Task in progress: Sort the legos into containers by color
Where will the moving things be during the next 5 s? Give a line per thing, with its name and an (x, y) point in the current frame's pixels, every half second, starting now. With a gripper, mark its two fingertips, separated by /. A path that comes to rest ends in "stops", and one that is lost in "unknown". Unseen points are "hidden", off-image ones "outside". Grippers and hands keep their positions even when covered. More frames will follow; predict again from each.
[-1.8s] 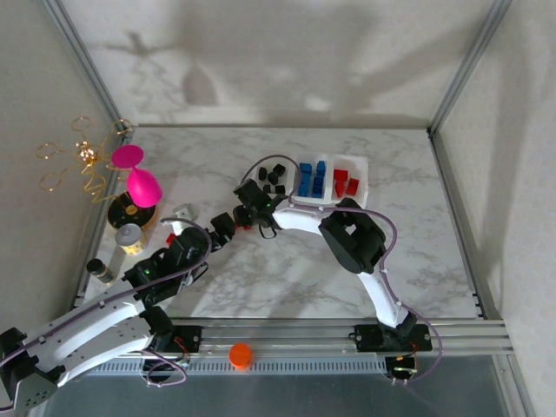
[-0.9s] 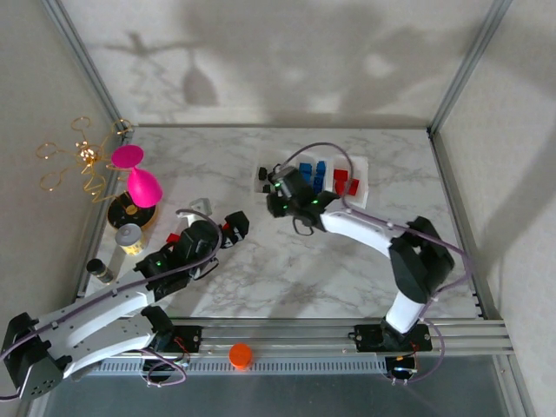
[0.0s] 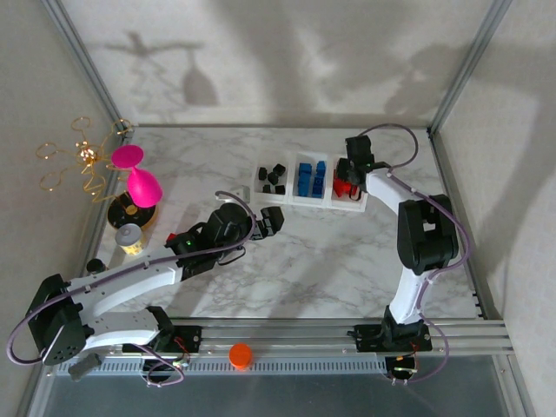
red lego brick: hidden hidden hidden (231, 227) hidden hidden hidden hidden hidden (346, 182) (347, 181)
robot's left gripper: (250, 215)/(278, 211) (245, 213)/(273, 208) (209, 221)/(237, 211) (188, 227)/(215, 215) (179, 227)/(206, 213) (180, 228)/(208, 213) (186, 226)/(213, 212) (209, 219)/(238, 209) (222, 215)/(251, 207) (215, 213)/(244, 204) (181, 216)/(210, 203)
robot's right gripper: (343, 170)/(354, 173) (321, 170)/(338, 173) (252, 214)/(272, 209) (215, 235)/(237, 228) (213, 228)/(232, 222) (227, 227)/(235, 224) (250, 219)/(259, 217) (331, 177)/(340, 179) (346, 174)/(358, 177) (320, 170)/(339, 172) (243, 220)/(263, 212)

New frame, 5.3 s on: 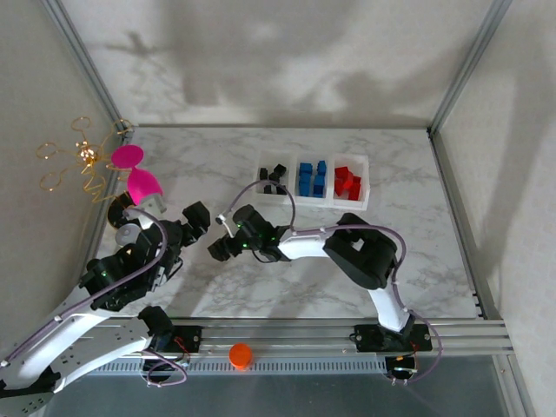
red lego brick: hidden (174, 241) (174, 241) hidden hidden (254, 193) (309, 176) (336, 173) (350, 173) (356, 172) (356, 171)
robot's left gripper: (169, 220)/(198, 204) (160, 220)/(188, 202) (158, 220)/(186, 201) (156, 221)/(185, 202) (158, 220)/(187, 200) (193, 215)/(224, 202) (235, 211)/(266, 204) (245, 208)/(275, 201) (237, 201)/(269, 195) (168, 200)/(200, 188) (143, 214)/(174, 202)
robot's right gripper: (211, 247)/(226, 233) (185, 253)/(196, 235) (171, 252)/(180, 234) (172, 245)/(176, 237) (190, 235)/(195, 227) (253, 200)/(260, 195) (312, 176)/(321, 175) (339, 167)/(347, 168) (341, 162)/(365, 167) (399, 188)/(427, 203) (387, 197)/(415, 207)

